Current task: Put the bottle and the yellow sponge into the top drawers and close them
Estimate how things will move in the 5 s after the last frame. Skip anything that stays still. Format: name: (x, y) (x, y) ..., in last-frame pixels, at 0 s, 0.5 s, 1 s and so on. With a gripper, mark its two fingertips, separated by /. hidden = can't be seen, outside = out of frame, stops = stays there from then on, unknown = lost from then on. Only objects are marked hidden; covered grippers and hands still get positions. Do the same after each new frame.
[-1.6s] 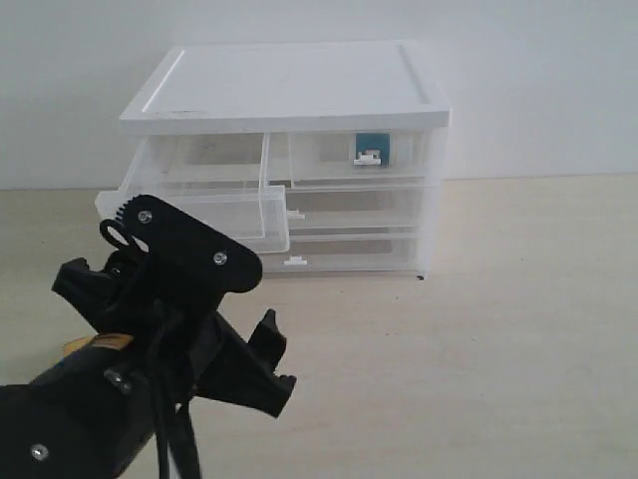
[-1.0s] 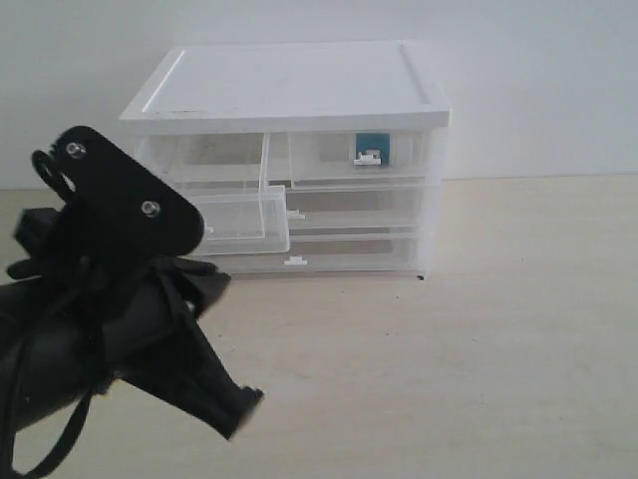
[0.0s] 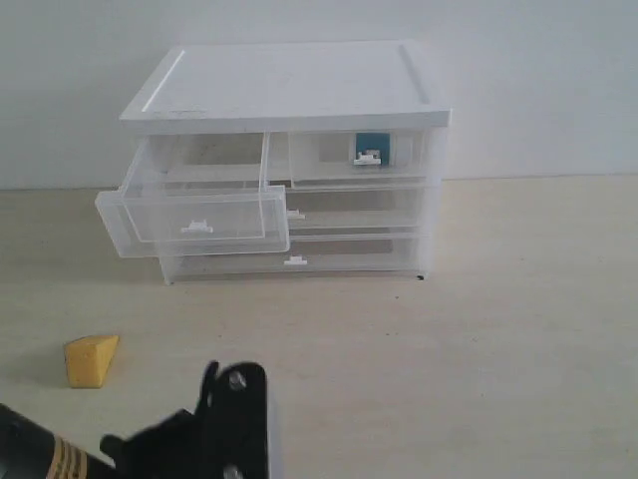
yellow wedge sponge: (91, 360) (91, 360) (91, 360) (91, 360) (91, 360) (91, 360) (91, 360) (91, 360) (125, 360) (211, 359) (358, 357)
robot's left gripper: outside (143, 412)/(162, 431) (34, 334)/(114, 355) (44, 337)/(121, 354) (55, 351)/(125, 355) (65, 357)/(129, 360) (63, 347)/(127, 350) (72, 347)/(117, 350) (67, 339)/(101, 342) (149, 346)/(181, 359) (322, 333)/(346, 366)

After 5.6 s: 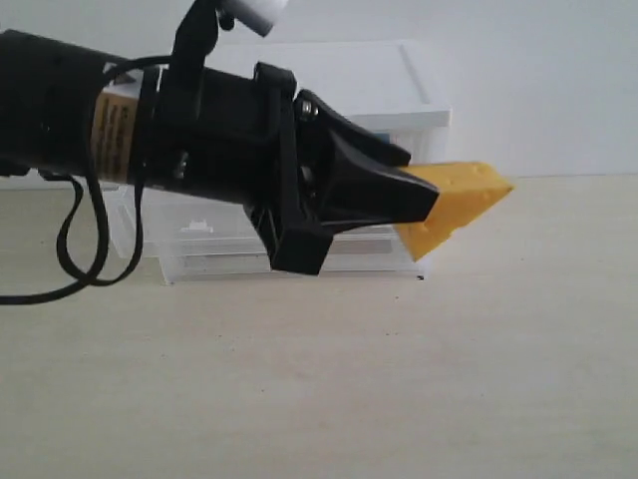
yellow wedge sponge: (450, 204) (336, 189) (223, 174) (177, 161) (209, 163) (209, 172) (215, 168) (202, 209) stops
robot's left gripper: (404, 167)/(428, 200) (241, 9)/(269, 50) (153, 123)/(190, 142) (157, 119)/(190, 139) (169, 121)/(193, 148) (200, 141)/(210, 172) (206, 143)/(215, 173) (206, 128)/(220, 171) (172, 132)/(179, 172) (170, 173)/(166, 211) (184, 199)/(179, 234)

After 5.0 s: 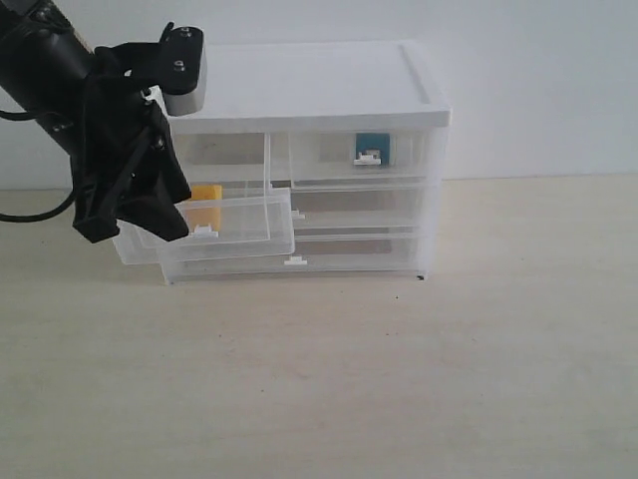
yellow wedge sponge: (202, 209) (202, 209) (202, 209) (202, 203) (202, 201) (201, 187) (206, 168) (209, 160) (209, 160) (210, 158) (212, 155)
small clear plastic drawer: (201, 203) (201, 203) (201, 203) (201, 198) (200, 196) (200, 186) (208, 170) (212, 164) (212, 164) (214, 162) (216, 158)
robot's left gripper: (184, 199)/(179, 234) (190, 203)/(189, 209) (180, 184)/(175, 227) (182, 208)/(181, 214) (178, 203)/(178, 209) (173, 175)/(172, 180) (190, 157)/(190, 163) (183, 117)/(186, 163) (186, 170)/(188, 174) (215, 150)/(216, 153) (196, 139)/(199, 142)

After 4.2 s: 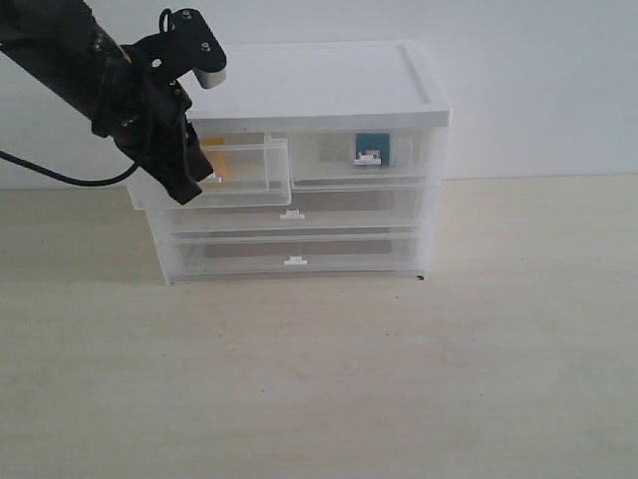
robot's left gripper: (201, 169)/(203, 172) (217, 154)/(219, 156) (126, 132)/(130, 134) (4, 166)/(9, 167) outside outside outside outside outside outside outside

